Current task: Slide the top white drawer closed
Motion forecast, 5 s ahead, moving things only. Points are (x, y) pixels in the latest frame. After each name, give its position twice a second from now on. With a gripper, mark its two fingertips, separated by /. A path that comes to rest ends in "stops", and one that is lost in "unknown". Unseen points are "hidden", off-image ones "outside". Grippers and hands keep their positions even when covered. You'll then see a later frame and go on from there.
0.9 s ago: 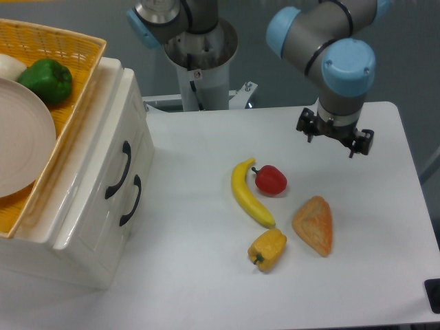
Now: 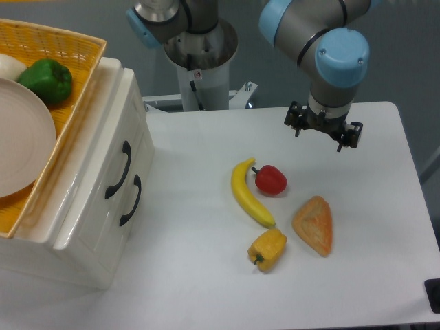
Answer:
gripper: (337, 147)/(299, 134) (324, 141)/(287, 129) (313, 148)/(275, 138) (310, 150)/(271, 141) (305, 156)/(266, 152) (270, 183)/(231, 181) (242, 189)/(202, 186) (213, 194)/(173, 191) (189, 193)/(150, 189) (178, 191)/(139, 185) (221, 191)/(181, 190)

